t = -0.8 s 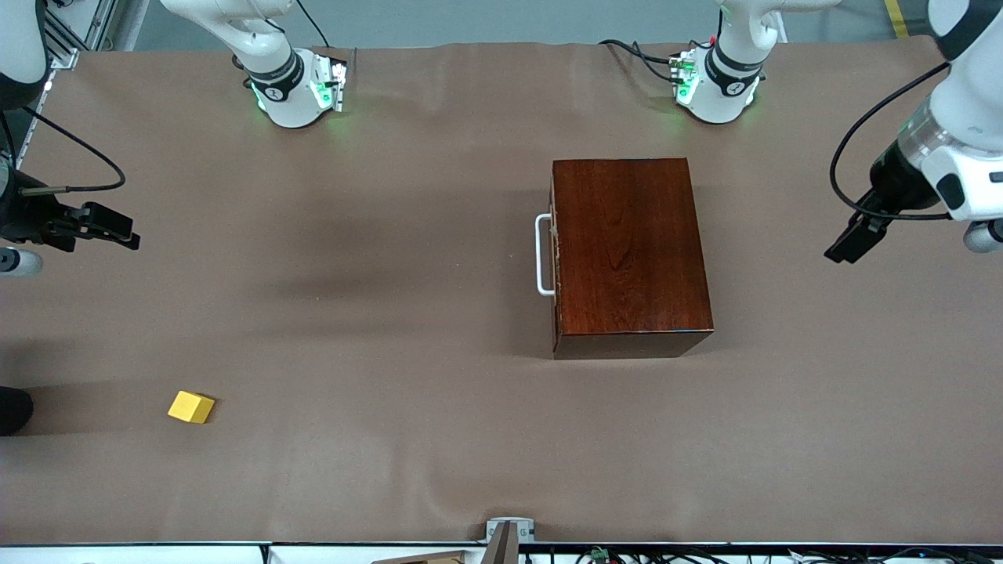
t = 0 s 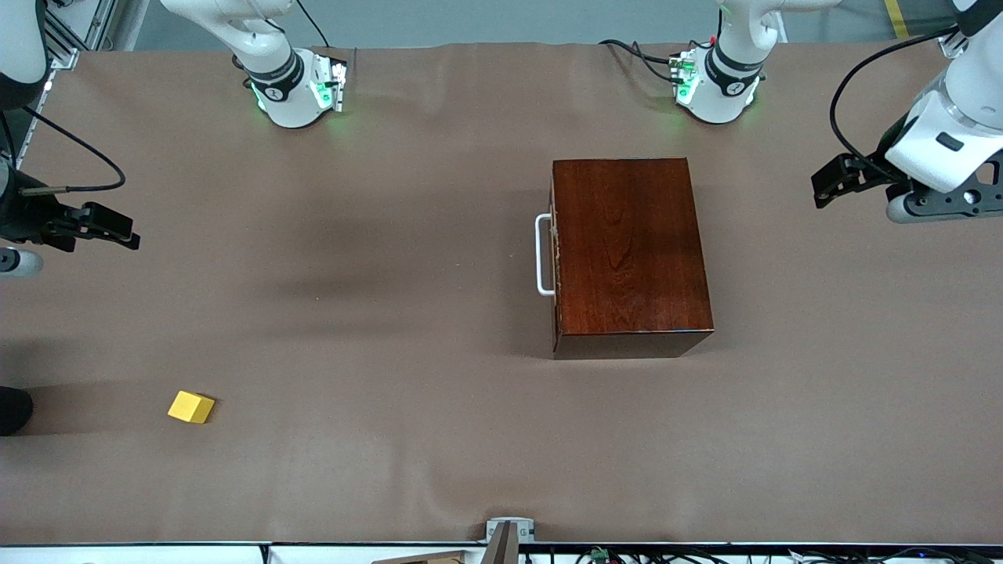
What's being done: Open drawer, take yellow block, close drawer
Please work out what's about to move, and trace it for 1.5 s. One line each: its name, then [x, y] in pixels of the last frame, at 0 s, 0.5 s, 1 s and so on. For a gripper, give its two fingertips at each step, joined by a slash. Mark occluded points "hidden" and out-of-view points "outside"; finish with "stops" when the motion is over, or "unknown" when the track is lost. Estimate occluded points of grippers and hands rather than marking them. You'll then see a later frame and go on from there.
robot's left gripper: [819, 205]/[885, 199] [833, 184]/[904, 185] [830, 189]/[900, 190] [822, 189]/[892, 191]

